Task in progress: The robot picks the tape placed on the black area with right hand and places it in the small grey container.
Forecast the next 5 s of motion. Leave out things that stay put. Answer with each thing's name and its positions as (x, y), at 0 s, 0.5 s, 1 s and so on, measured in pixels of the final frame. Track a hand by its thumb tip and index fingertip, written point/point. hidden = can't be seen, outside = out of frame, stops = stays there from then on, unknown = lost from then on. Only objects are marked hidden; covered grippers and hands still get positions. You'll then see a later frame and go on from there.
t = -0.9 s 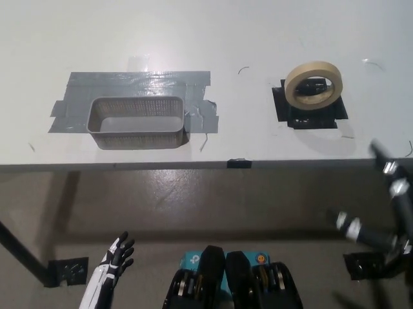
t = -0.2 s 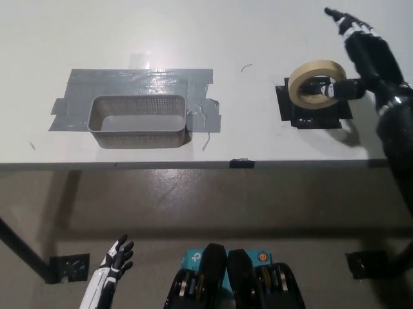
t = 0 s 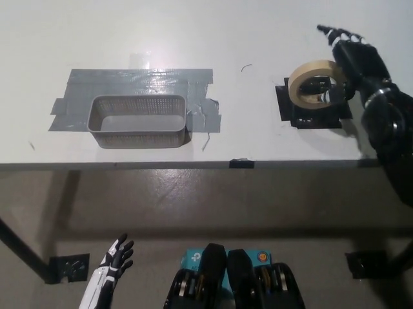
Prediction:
beige masking tape roll: (316, 85) (316, 82) (314, 84) (319, 86) (318, 86) (207, 58) (136, 89) (112, 108) (137, 104) (141, 106) (141, 106)
left robot hand: (132, 250)/(126, 234) (136, 249)/(130, 233) (141, 250)/(136, 227) (142, 251)/(137, 228) (136, 250)/(136, 229) (138, 251)/(137, 229) (147, 253)/(142, 230) (150, 254)/(144, 229) (150, 254)/(146, 229) (149, 257)/(145, 235) (146, 244)/(146, 223)
right robot hand: (317, 98)/(318, 26) (328, 105)/(321, 44) (312, 97)/(308, 35) (308, 86)/(312, 55) (303, 82)/(308, 49) (204, 53)/(190, 18) (136, 84)/(119, 57) (112, 105)/(91, 73) (135, 100)/(111, 45) (152, 93)/(131, 15) (234, 140)/(231, 57)

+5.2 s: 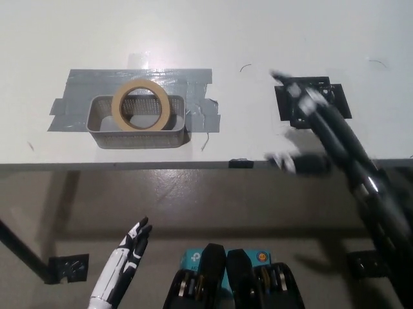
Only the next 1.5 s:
left robot hand: (145, 239)/(146, 218) (141, 234)/(142, 214) (130, 233)/(132, 214) (130, 233)/(132, 214)
right robot hand: (267, 158)/(272, 73) (283, 257)/(308, 180) (279, 268)/(304, 197) (278, 270)/(303, 198)

